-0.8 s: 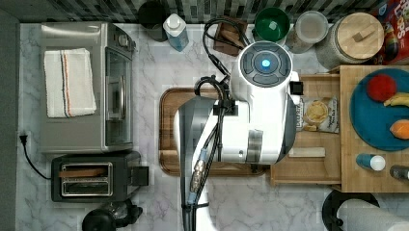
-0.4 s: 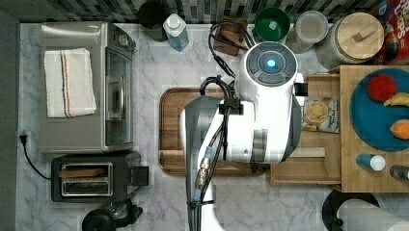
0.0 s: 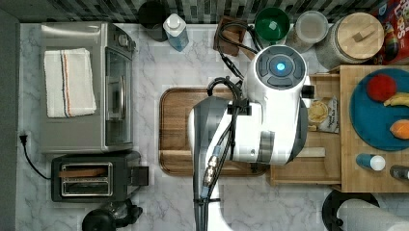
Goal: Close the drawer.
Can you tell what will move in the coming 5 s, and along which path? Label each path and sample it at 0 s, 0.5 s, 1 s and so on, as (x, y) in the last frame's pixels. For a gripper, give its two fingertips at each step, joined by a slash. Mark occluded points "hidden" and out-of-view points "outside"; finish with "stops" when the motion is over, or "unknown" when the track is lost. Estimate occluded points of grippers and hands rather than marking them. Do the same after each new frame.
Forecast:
wooden drawer with black handle: (304, 129) (304, 129) (304, 129) (304, 129) (304, 129) (304, 129) (306, 129) (318, 129) (335, 129) (352, 129) (362, 129)
small bag of chips: (310, 114) (310, 114) (310, 114) (310, 114) (310, 114) (310, 114) (313, 114) (320, 114) hidden hidden hidden
pale wooden block: (307, 153) (307, 153) (307, 153) (307, 153) (307, 153) (307, 153) (309, 153) (316, 152) hidden hidden hidden
gripper: (256, 112)/(249, 104) (255, 122)/(231, 107) (226, 124)/(215, 120) (215, 114)/(209, 114) (224, 115)/(219, 115) (238, 125)/(233, 125) (252, 119)/(246, 120) (263, 117)/(258, 118) (283, 115)/(278, 116) (316, 115)/(312, 117) (319, 115)/(314, 116)

